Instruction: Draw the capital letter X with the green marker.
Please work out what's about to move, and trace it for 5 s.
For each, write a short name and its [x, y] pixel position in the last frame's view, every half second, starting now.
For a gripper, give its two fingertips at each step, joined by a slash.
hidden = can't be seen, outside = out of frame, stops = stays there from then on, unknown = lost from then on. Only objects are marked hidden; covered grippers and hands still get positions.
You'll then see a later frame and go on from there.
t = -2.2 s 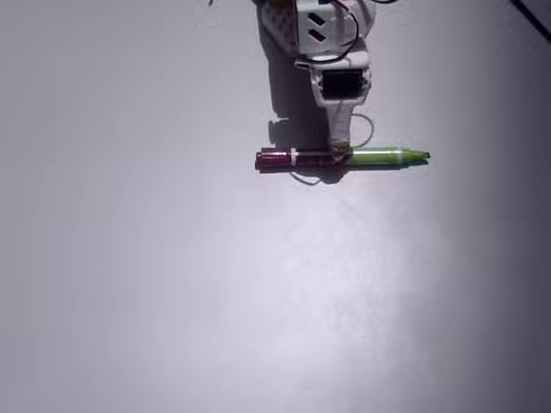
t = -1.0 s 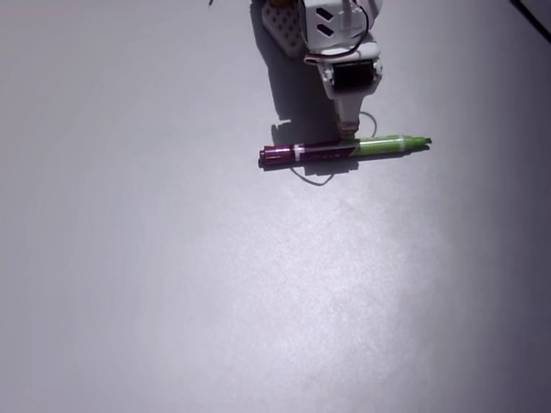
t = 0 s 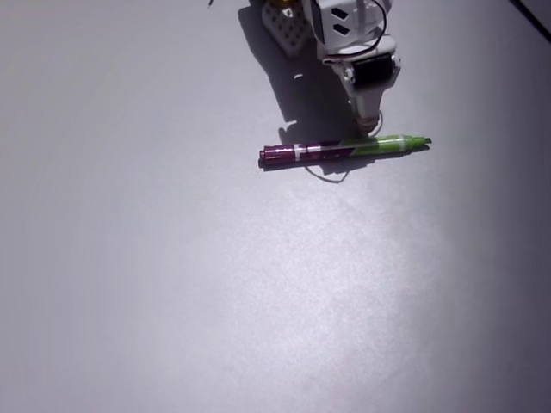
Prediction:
green and purple marker: [345, 149] [350, 173] [354, 196] [362, 234] [374, 284] [380, 303] [386, 322] [386, 322] [292, 310] [136, 278] [96, 266]
white robot gripper: [364, 132]/[368, 136] [357, 136]/[376, 148] [350, 140]/[384, 160] [351, 161]/[402, 194] [362, 206]/[427, 254] [360, 248]/[422, 299] [358, 290]/[417, 344] [361, 312]/[397, 348] [277, 309]/[294, 324] [125, 272]/[145, 290] [84, 259]/[106, 276]

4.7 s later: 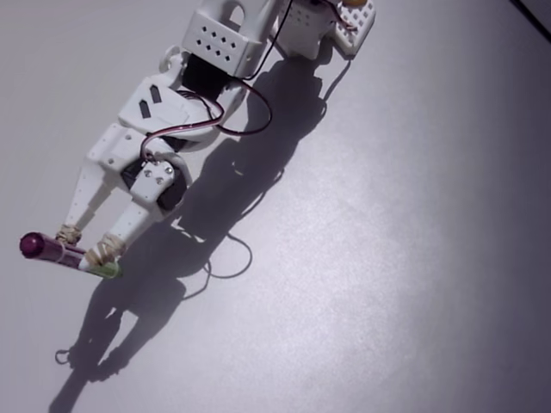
green and purple marker: [73, 257] [112, 272] [147, 280] [180, 286] [183, 299] [182, 319] [177, 293] [195, 282] [285, 241] [336, 169] [341, 138]
white robot gripper: [62, 248]/[84, 268] [98, 266]/[121, 281] [132, 277]/[156, 288] [166, 286]/[190, 293] [168, 299]/[194, 307] [167, 322]/[193, 327] [162, 295]/[187, 302] [180, 282]/[207, 290] [268, 238]/[287, 249] [319, 166]/[324, 179] [326, 137]/[327, 149]

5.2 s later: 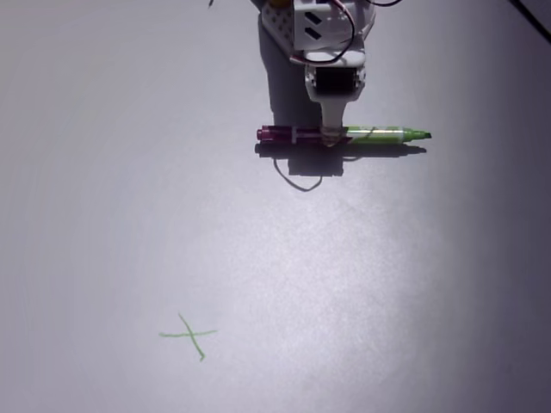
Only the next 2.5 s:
green and purple marker: [343, 135] [343, 137] [334, 138] [326, 139] [323, 139] [319, 139]
white robot gripper: [330, 134]/[331, 146] [330, 135]/[331, 148] [321, 135]/[321, 148] [312, 135]/[312, 148] [308, 135]/[307, 147] [305, 134]/[304, 147]

